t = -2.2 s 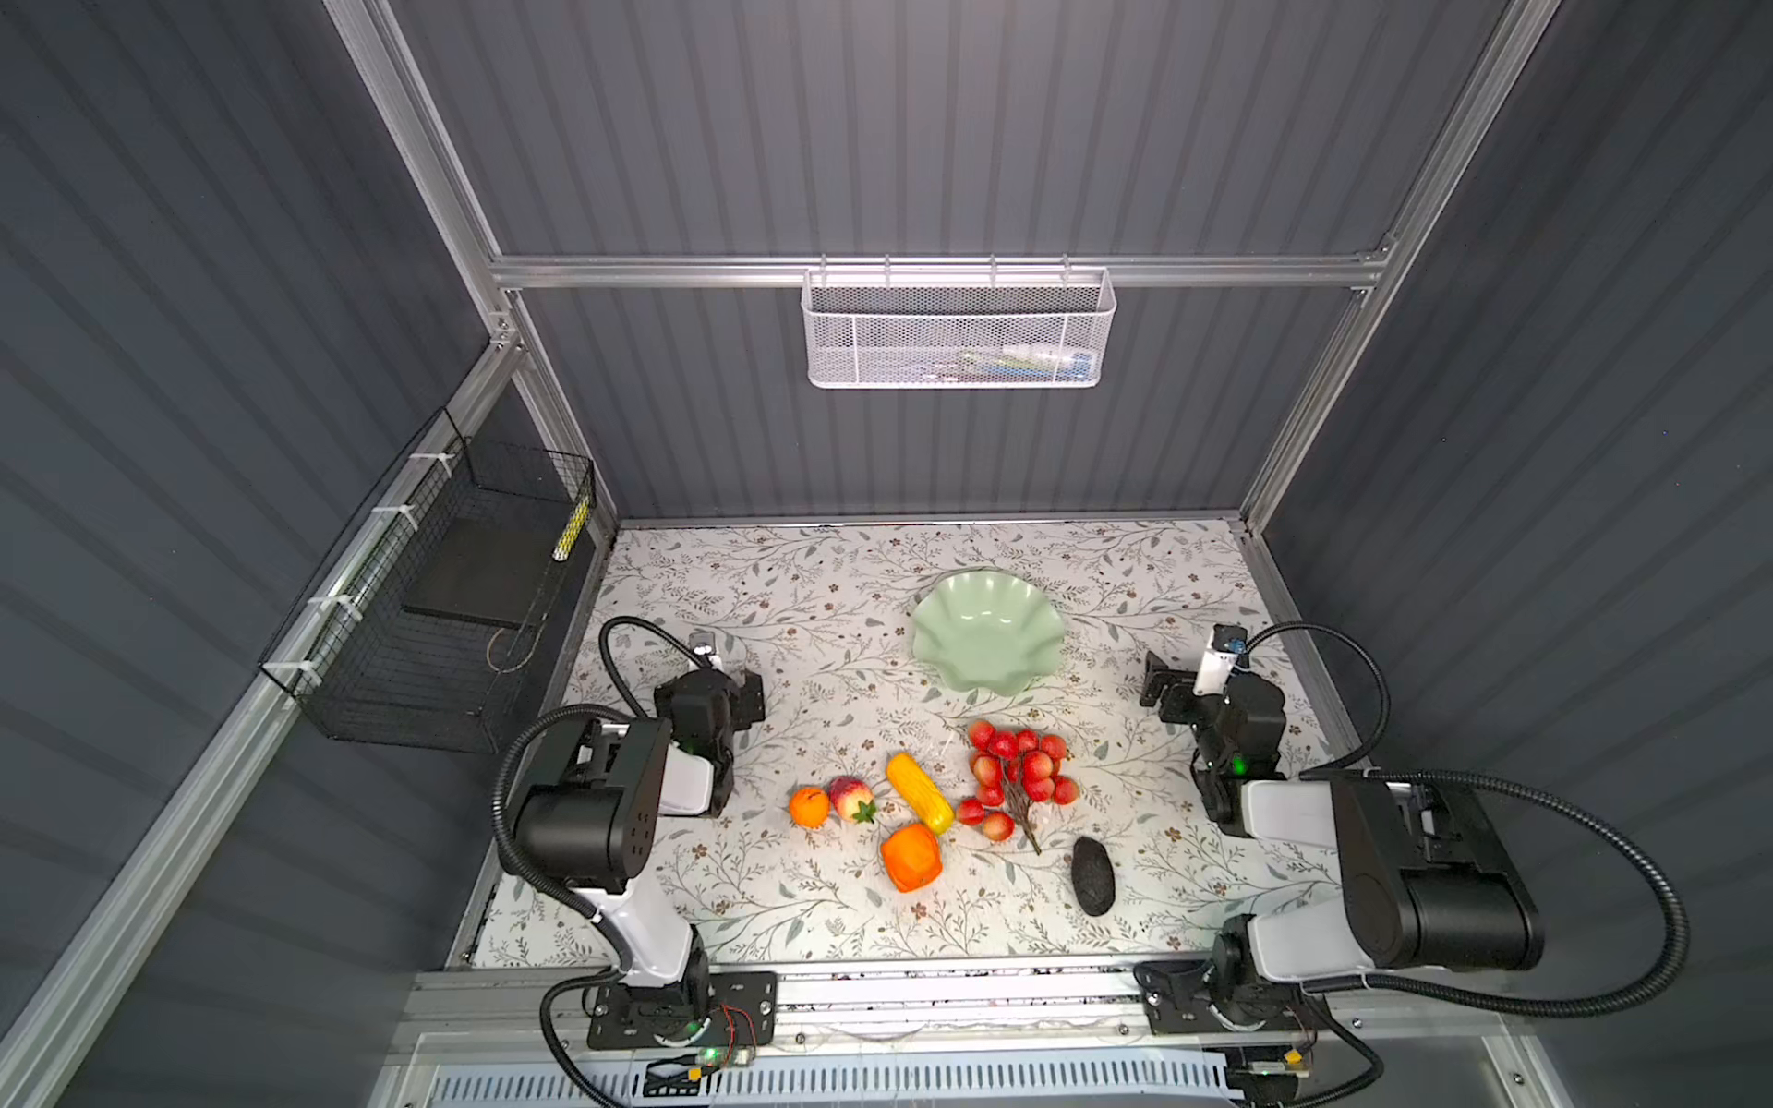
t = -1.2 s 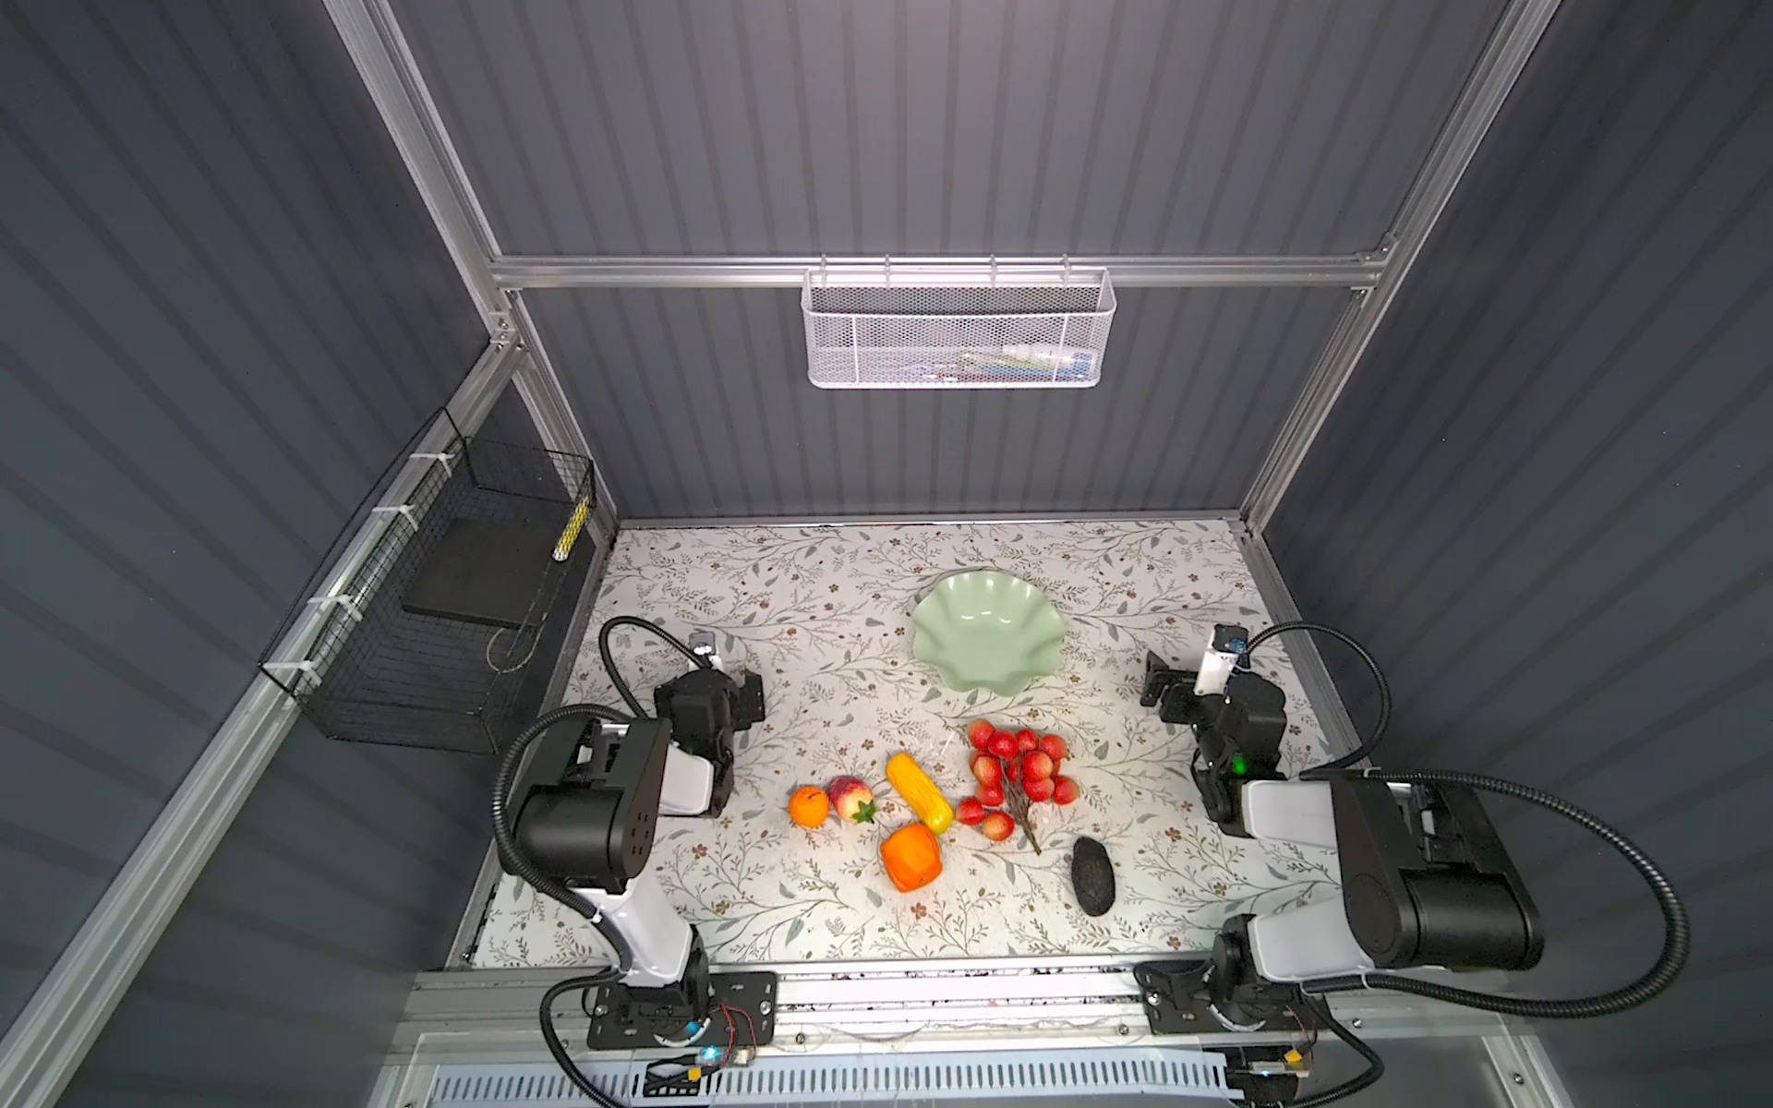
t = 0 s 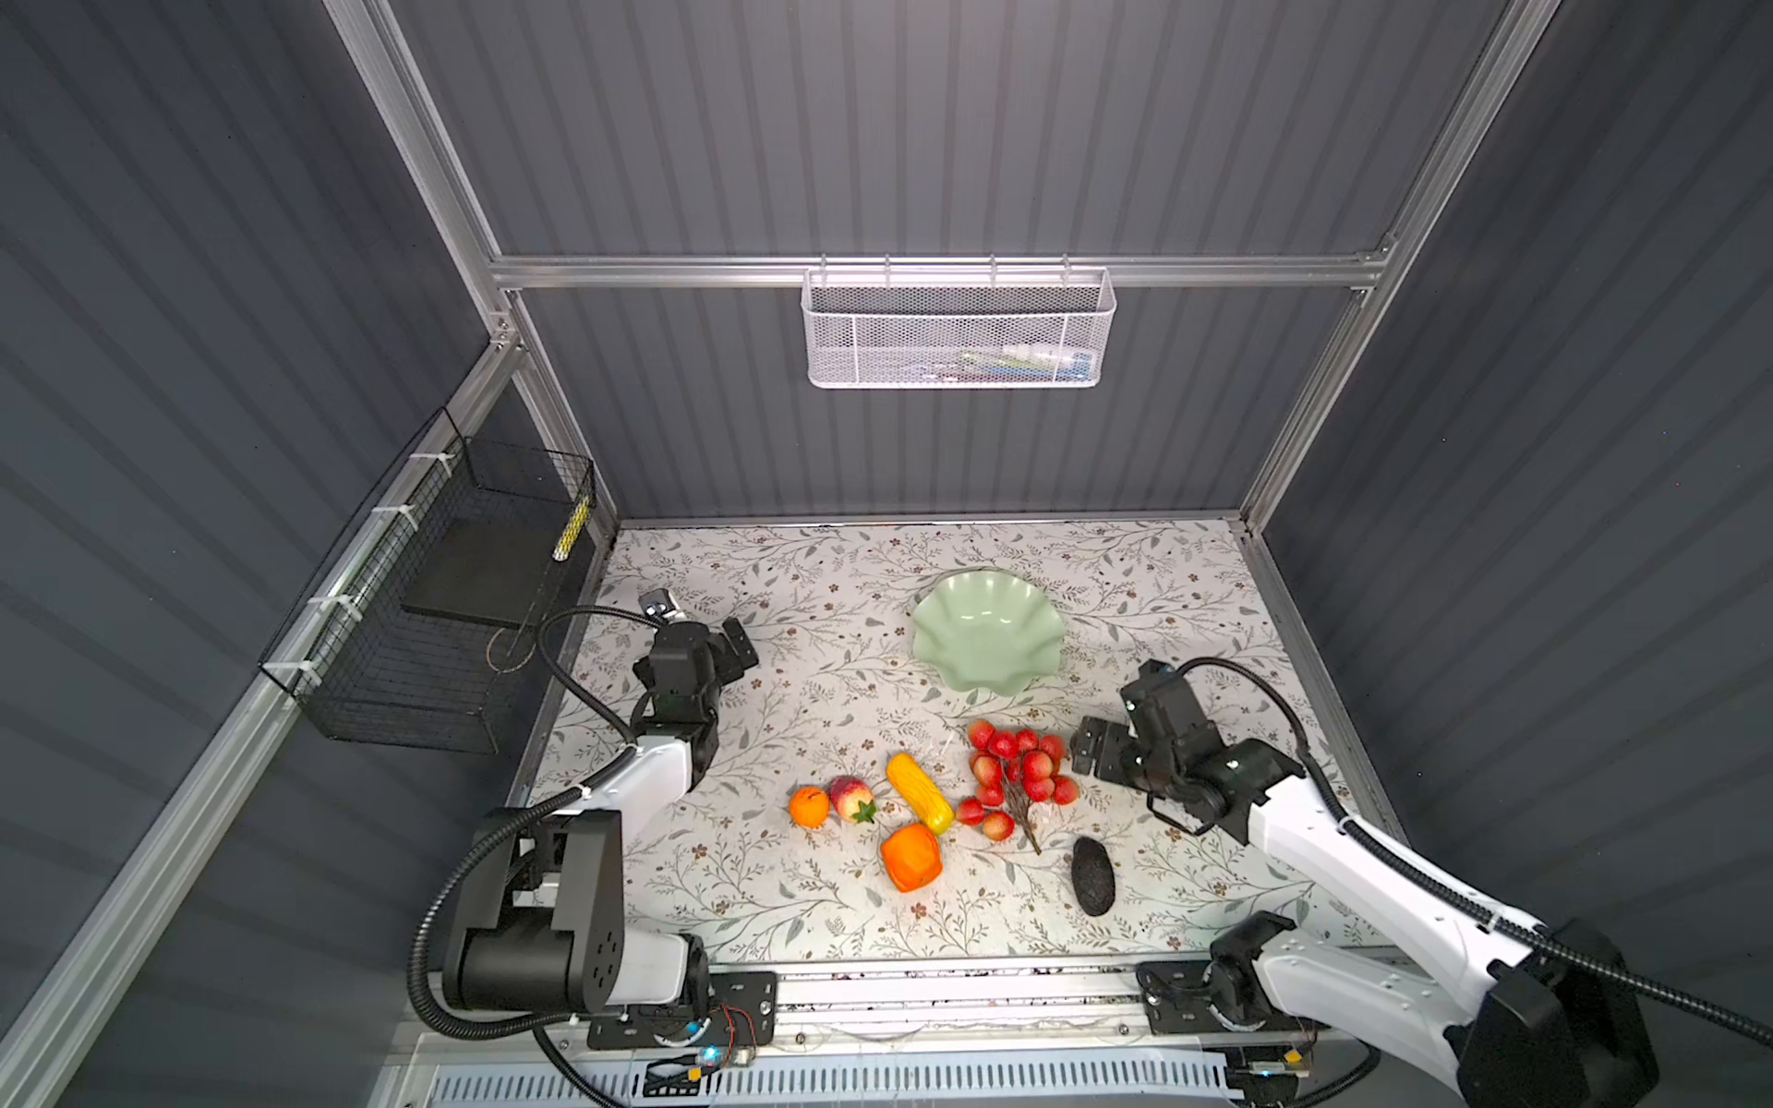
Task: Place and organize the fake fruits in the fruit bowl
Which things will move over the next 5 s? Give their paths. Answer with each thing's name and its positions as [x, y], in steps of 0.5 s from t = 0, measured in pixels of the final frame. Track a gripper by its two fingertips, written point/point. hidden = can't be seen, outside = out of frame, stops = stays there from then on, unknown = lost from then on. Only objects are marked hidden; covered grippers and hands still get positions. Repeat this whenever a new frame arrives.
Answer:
dark avocado: [1091, 875] [1091, 875] [1090, 784] [1054, 681] [1001, 636] stops
robot's left gripper: [668, 649]/[731, 622] [675, 647]/[738, 620] [679, 648]/[740, 620] [693, 649]/[751, 620] [719, 683]/[773, 660] [737, 766]/[787, 740] [777, 804]/[824, 781] [796, 805]/[823, 792] [781, 769]/[825, 753] [783, 818]/[828, 800] [800, 826]/[828, 816]
robot's right gripper: [1075, 741]/[1140, 760] [1066, 859]/[1121, 871] [1087, 816]/[1121, 823] [1033, 654]/[1064, 657] [982, 630]/[1009, 630] [975, 618]/[1023, 618] [1017, 563]/[1082, 570] [1028, 574]/[1094, 583] stops

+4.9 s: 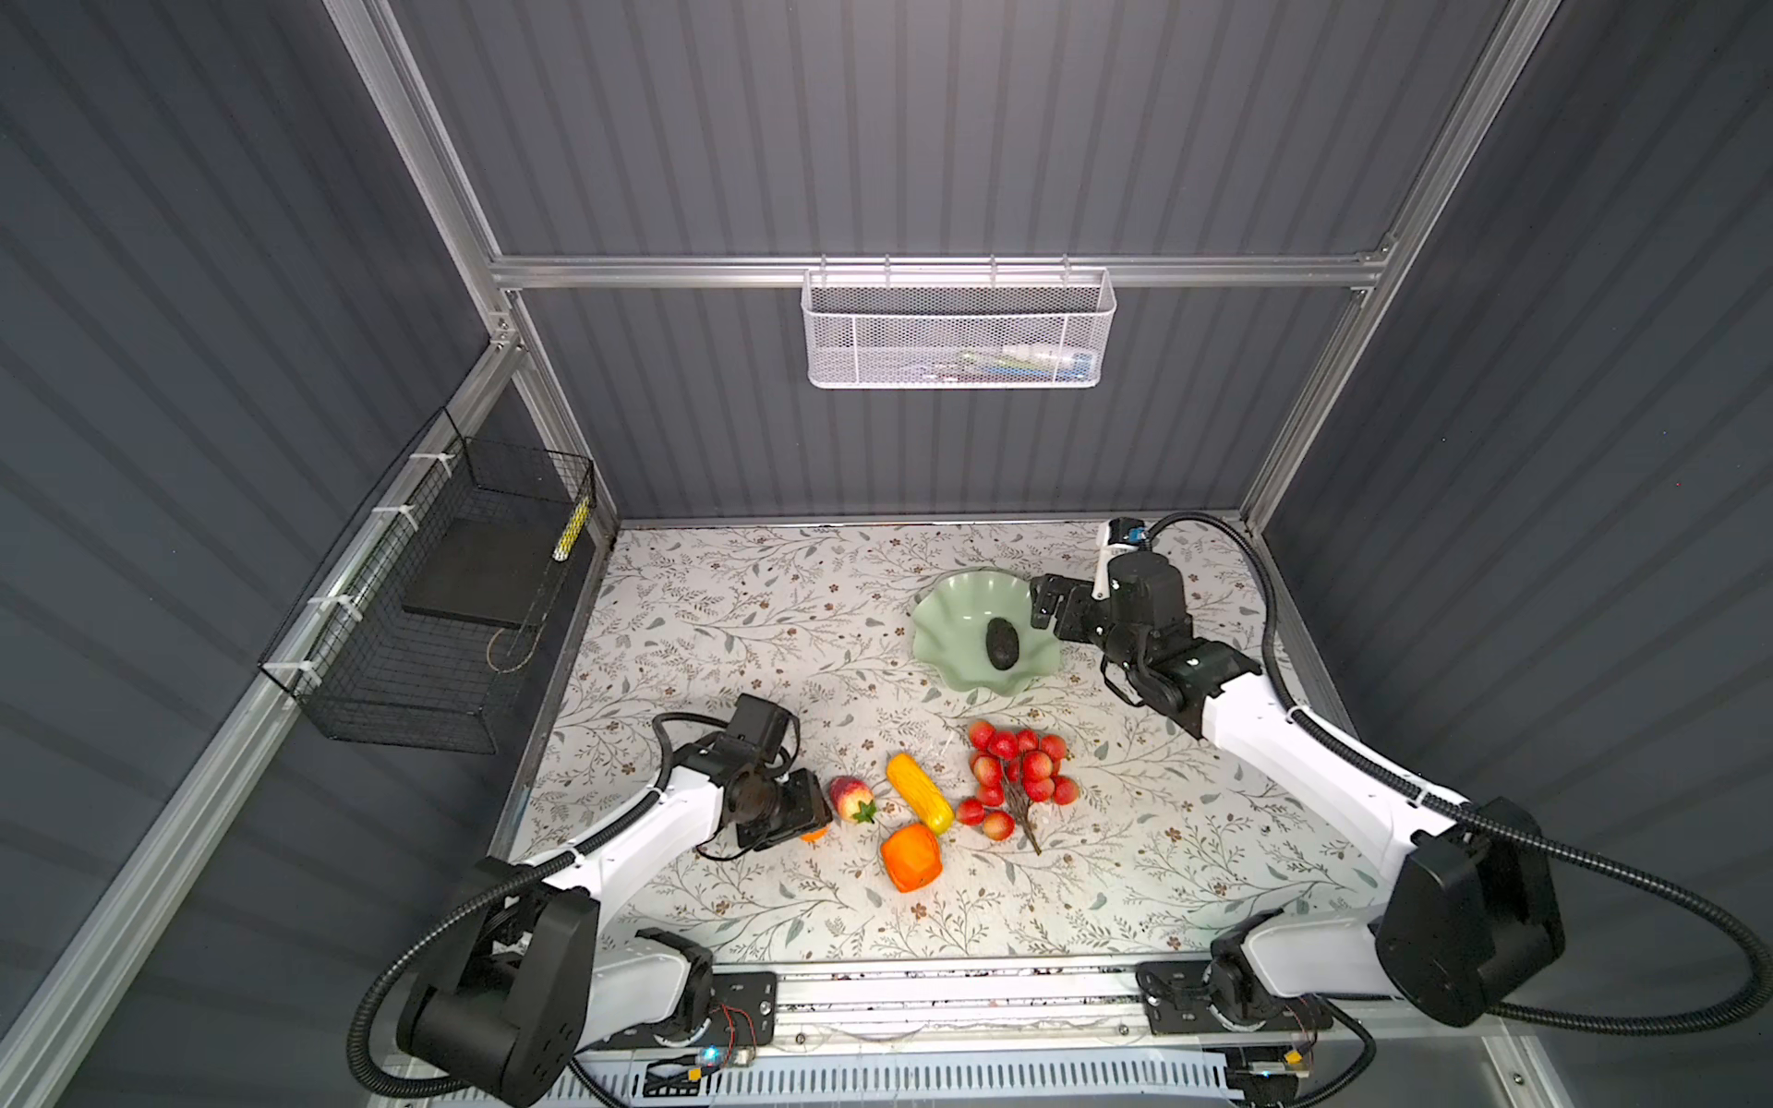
small orange: [812, 820] [823, 720] hidden [950, 645] stops
long yellow fruit: [920, 792] [920, 792] [920, 792] [920, 792] [920, 792] [920, 792] [920, 789] [934, 743] [990, 616] [981, 622] [971, 634]
robot's left gripper: [796, 830]/[830, 817] [809, 729]/[838, 723] [942, 616]/[967, 618] [939, 639]/[977, 642] [920, 566]/[981, 569] [761, 618]/[833, 600] [688, 696]/[754, 655] [691, 703]/[756, 661] [696, 707]/[761, 667] [727, 721]/[795, 692] [792, 757]/[849, 743]
robot's right gripper: [1033, 583]/[1097, 593] [1032, 584]/[1096, 595] [1062, 616]/[1128, 629] [1070, 634]/[1136, 647] [1014, 675]/[1074, 673] [908, 772]/[956, 746] [895, 794]/[930, 770] [904, 751]/[925, 737] [980, 601]/[1003, 592] [961, 622]/[984, 616] [950, 620]/[990, 613]

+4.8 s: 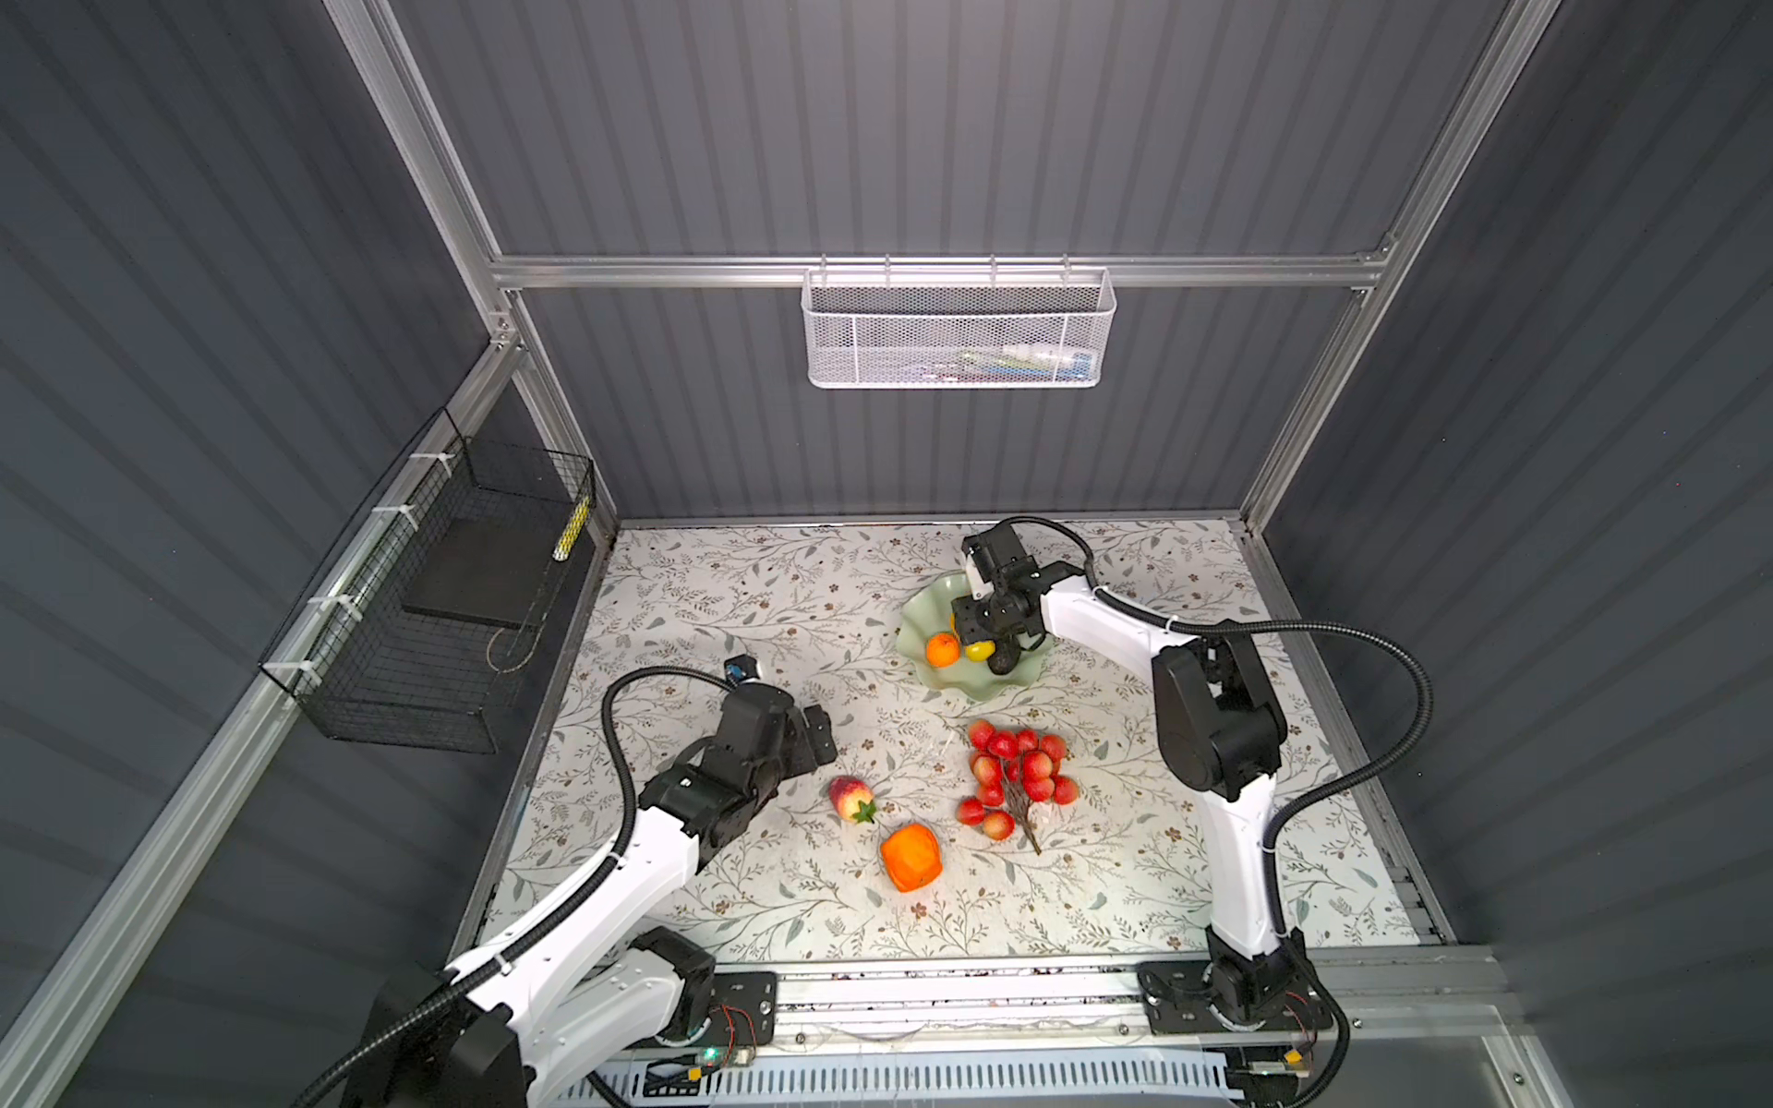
red-yellow peach: [851, 801] [851, 801] [851, 801] [851, 798] [899, 681] [950, 598] hidden [947, 609] stops
robot's left gripper: [765, 738]/[827, 719] [816, 768]/[869, 759] [827, 793]/[877, 784] [840, 805]/[870, 799] [881, 694]/[907, 692] [945, 606]/[968, 610] [932, 617]/[973, 622] [877, 539]/[941, 545] [750, 626]/[816, 606] [696, 645]/[767, 616] [691, 656]/[763, 627]
robot's right gripper: [954, 627]/[986, 621] [961, 573]/[1017, 567] [987, 579]/[1050, 576] [991, 583]/[1054, 581] [1012, 591]/[1076, 594] [1042, 612]/[1108, 617] [1044, 625]/[1109, 630] [968, 712]/[1026, 696] [903, 845]/[949, 803] [885, 889]/[925, 849] [877, 873]/[909, 841]

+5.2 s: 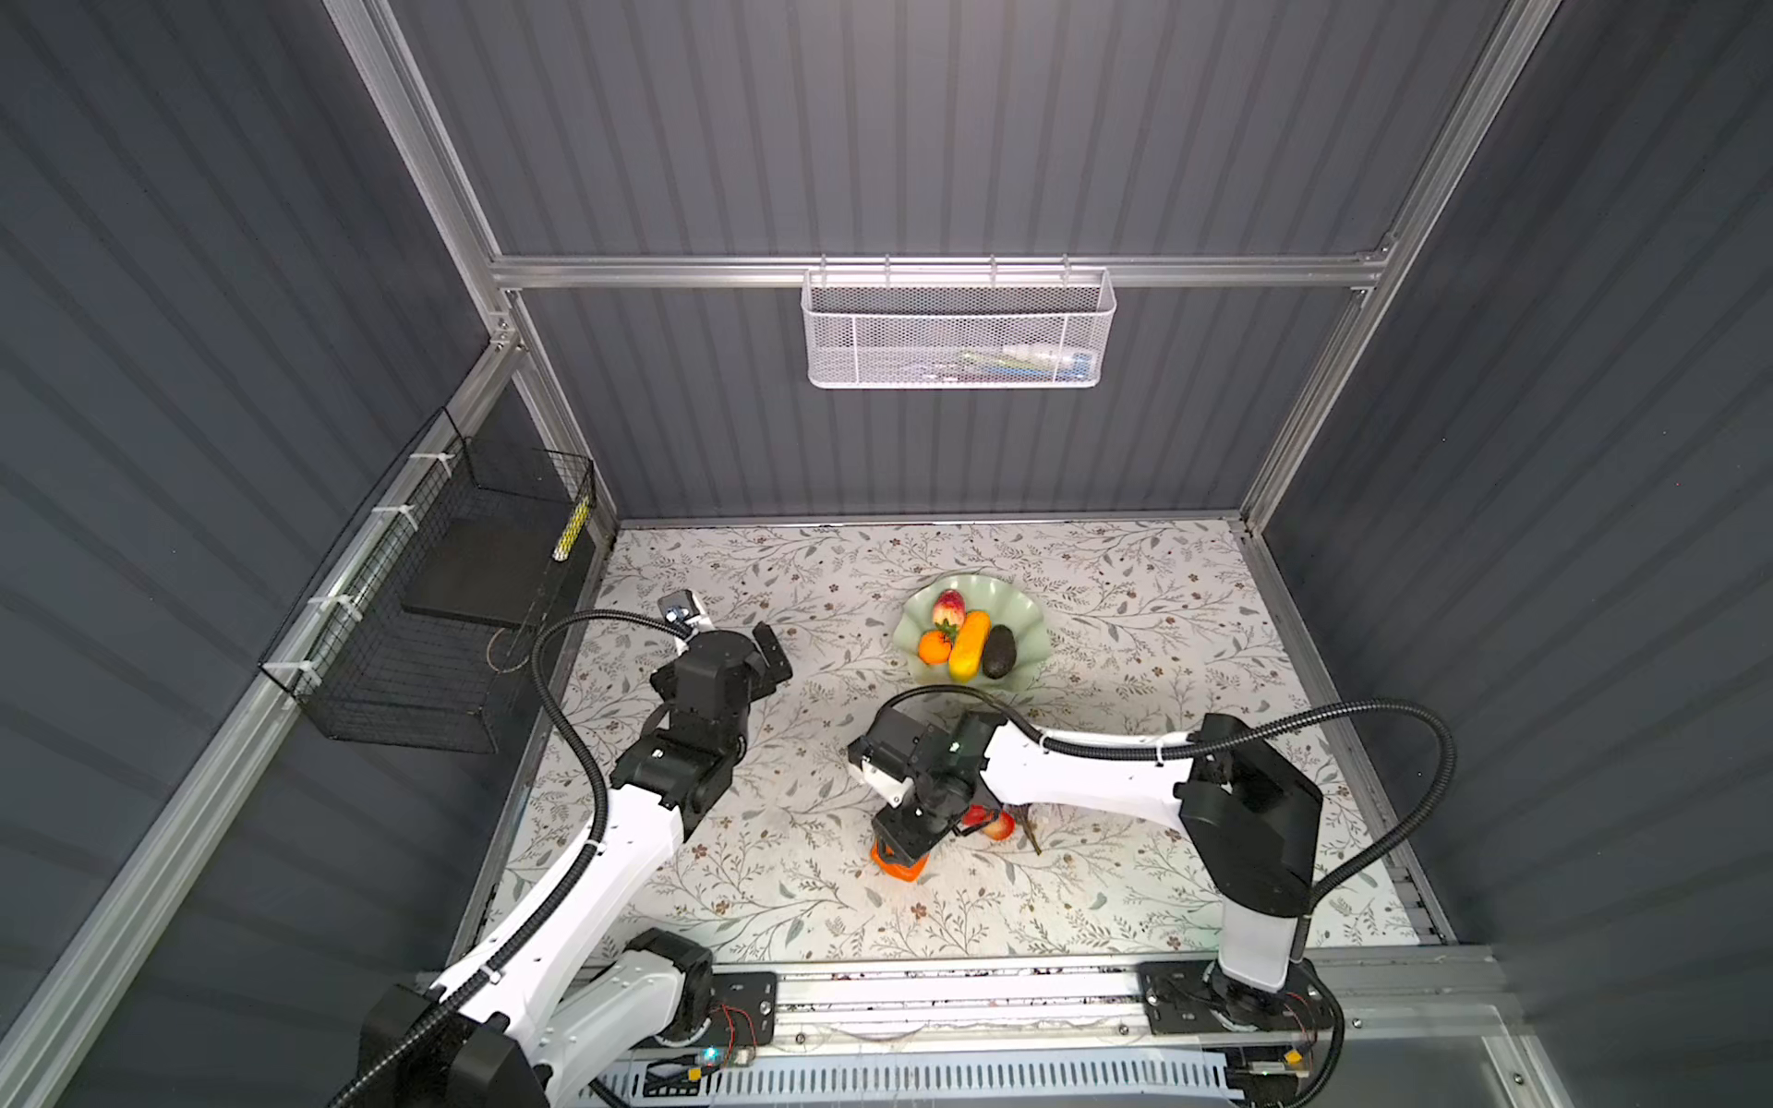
large orange fruit: [900, 850] [986, 648] [1015, 652] [1044, 656] [1041, 652] [998, 614] stops
bunch of red lychees: [1014, 781] [1014, 781] [1014, 781] [1014, 781] [1014, 781] [1014, 781] [1014, 781] [1014, 781] [1012, 777] [1009, 771] [1014, 725]
robot's left gripper: [691, 656]/[763, 627] [704, 656]/[775, 630] [747, 658]/[815, 643] [776, 662]/[842, 654] [781, 660]/[845, 653] [773, 660]/[839, 653] [772, 659]/[838, 653] [772, 657]/[839, 651] [789, 652]/[854, 653] stops
robot's right gripper: [886, 855]/[909, 835] [965, 647]/[995, 642] [985, 624]/[1018, 622] [1017, 629]/[1061, 629] [1013, 629]/[1054, 631] [964, 609]/[1005, 608] [975, 583]/[1035, 582] [1013, 736]/[1067, 734] [1009, 754]/[1048, 756] [1014, 748]/[1038, 750] [1024, 691]/[1049, 692]

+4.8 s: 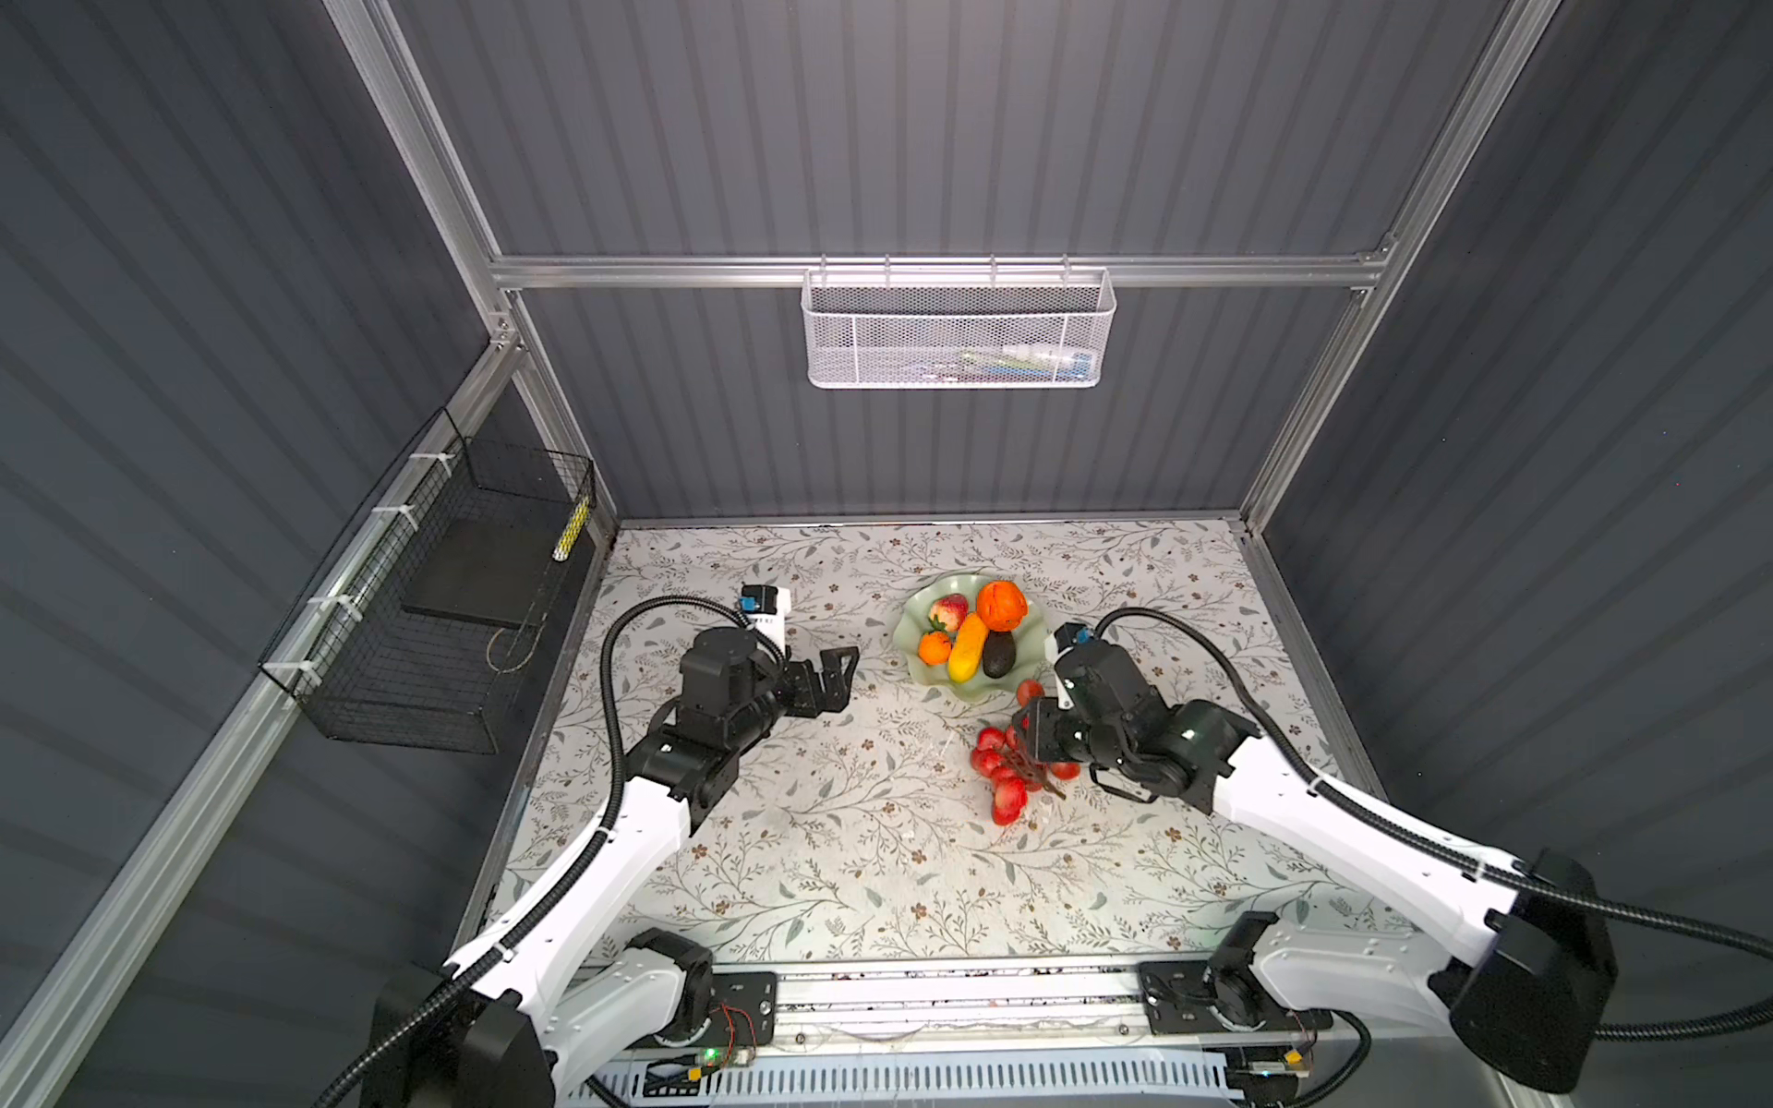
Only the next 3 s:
bunch of red lychees: [1022, 753] [1000, 683] [976, 622] [972, 633] stops
robot's left gripper: [793, 650]/[856, 653] [797, 646]/[860, 652] [795, 643]/[858, 650] [801, 646]/[863, 652] [799, 641]/[862, 648] [707, 672]/[778, 672] [679, 688]/[744, 680]
robot's right gripper: [1016, 721]/[1041, 722] [1003, 647]/[1028, 645] [959, 578]/[983, 575] [958, 610]/[991, 607] [986, 573]/[1050, 567] [1156, 658]/[1228, 672] [1149, 668]/[1218, 676]

